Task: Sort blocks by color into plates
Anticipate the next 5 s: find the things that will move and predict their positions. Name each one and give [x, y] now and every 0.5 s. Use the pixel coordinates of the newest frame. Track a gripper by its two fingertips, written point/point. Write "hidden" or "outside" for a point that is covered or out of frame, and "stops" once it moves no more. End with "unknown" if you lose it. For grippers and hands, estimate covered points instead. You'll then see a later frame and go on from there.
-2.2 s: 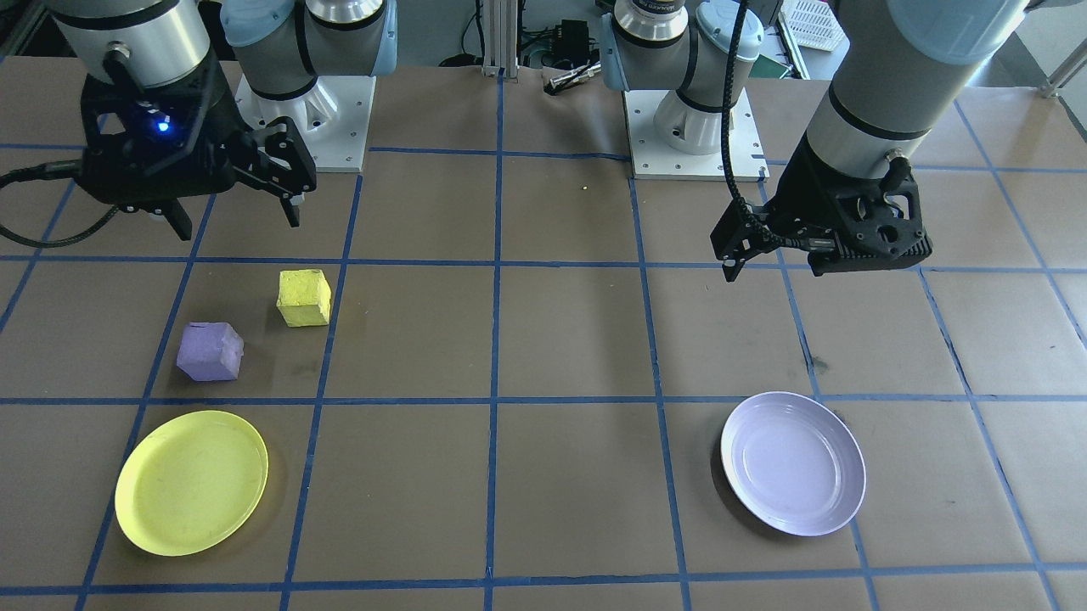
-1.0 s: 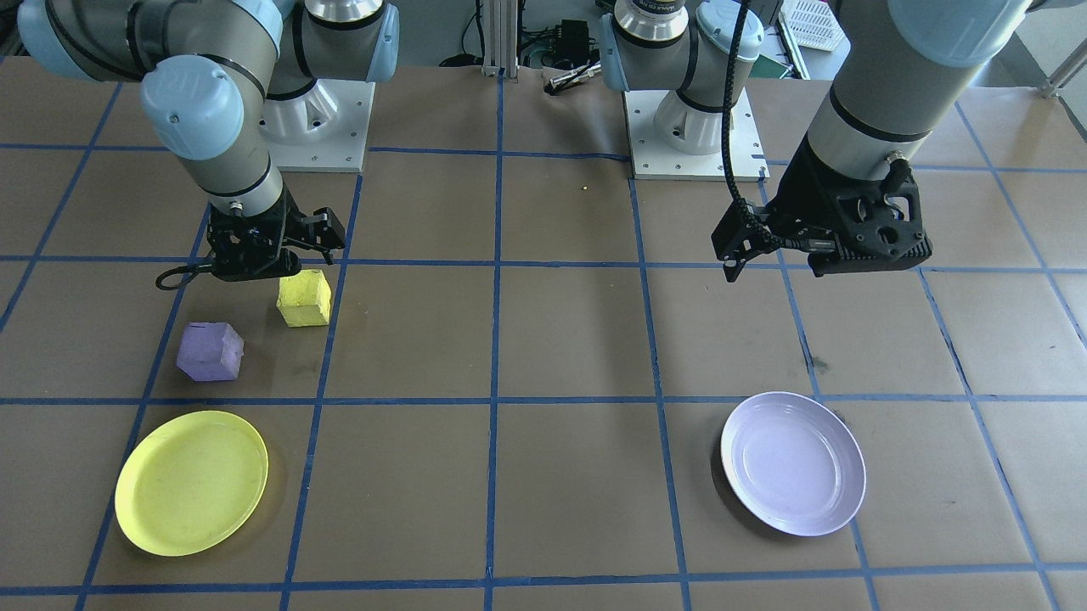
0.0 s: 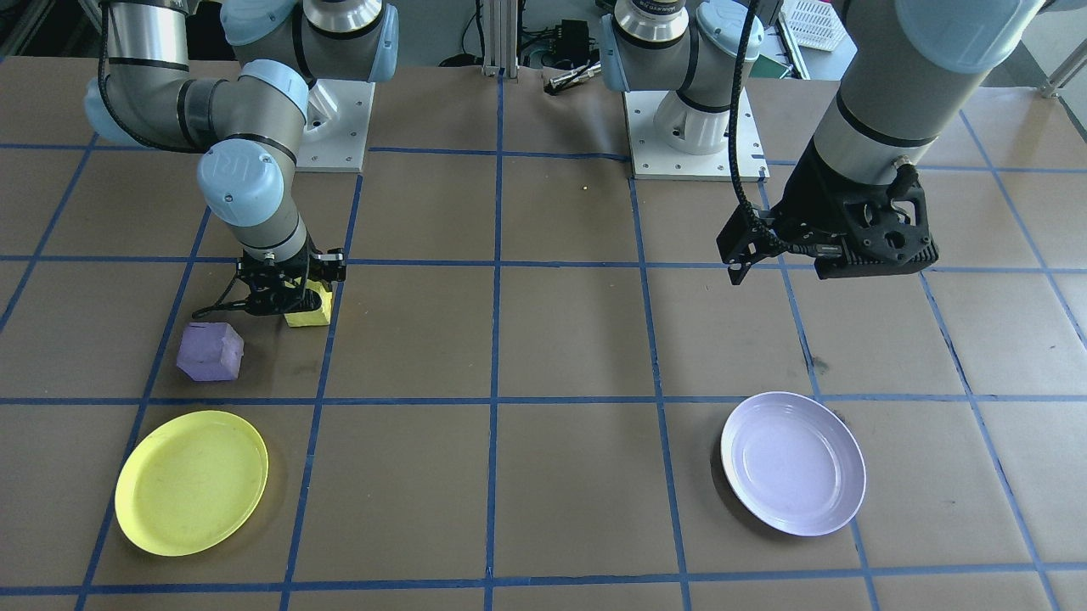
yellow block: [304, 297] [252, 365] [199, 434] [175, 474] [172, 492] stops
purple block: [211, 351] [211, 351] [211, 351] [211, 351] [211, 351] [211, 351] [243, 348] [322, 341] [424, 338] [536, 336] [560, 335]
left gripper: [331, 302]/[282, 311] [281, 362]/[225, 381] [231, 422]/[169, 452] [209, 444]/[139, 481] [209, 437]/[130, 479] [228, 385]/[162, 416] [272, 346]/[218, 368] [347, 337]/[302, 357] [449, 336]/[404, 348] [561, 337]/[513, 341] [562, 327]/[503, 333]

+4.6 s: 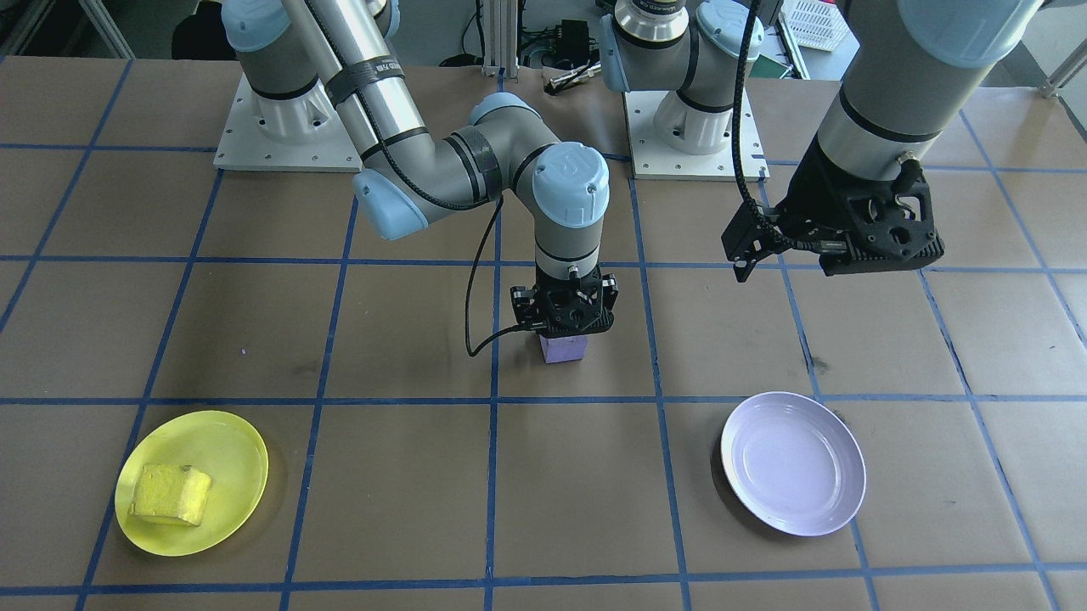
purple block: [562, 336] [559, 335] [559, 334] [559, 334] [559, 334] [559, 334] [559, 334] [601, 347] [646, 360] [692, 374] [763, 411]
left gripper: [588, 338]/[538, 339] [554, 324]/[492, 331] [488, 307]/[419, 312] [413, 290]/[339, 290] [338, 272]/[258, 268] [328, 259]/[244, 254] [328, 247]/[240, 242] [329, 246]/[244, 240] [331, 246]/[248, 240] stops
right gripper: [741, 280]/[827, 273] [720, 290]/[806, 291] [669, 296]/[747, 308] [610, 300]/[677, 324] [551, 305]/[607, 341] [539, 321]/[589, 351] [534, 340]/[578, 361] [577, 350]/[621, 374] [624, 359]/[667, 387] [672, 369]/[714, 401] [746, 407]/[790, 438]

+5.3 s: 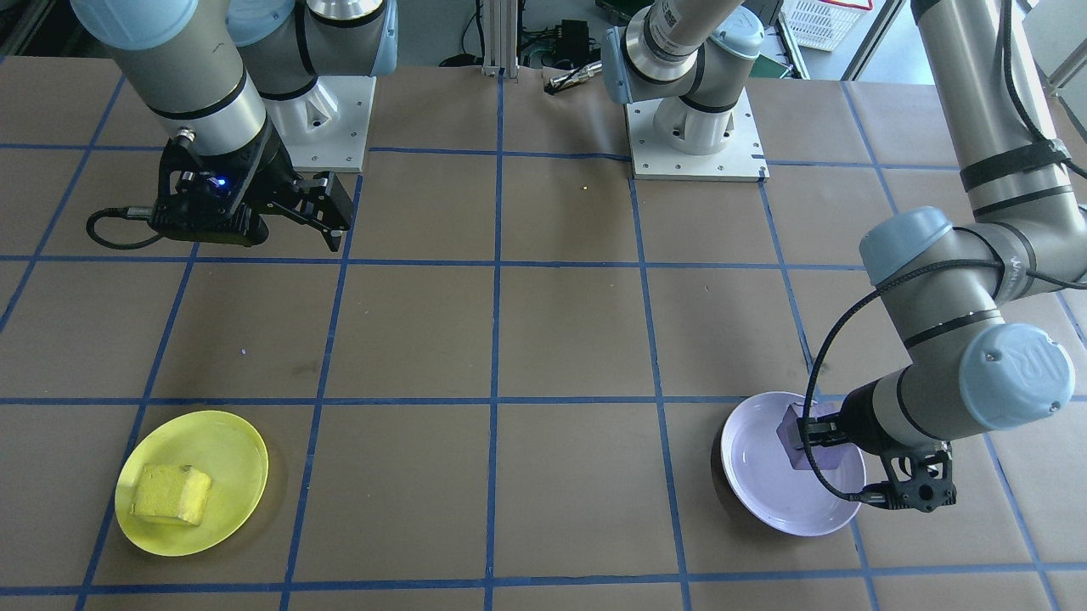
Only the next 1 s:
purple block: [812, 436] [811, 466] [810, 487]
right gripper: [798, 433]/[842, 463] [797, 403]/[873, 427] [797, 382]/[895, 402]

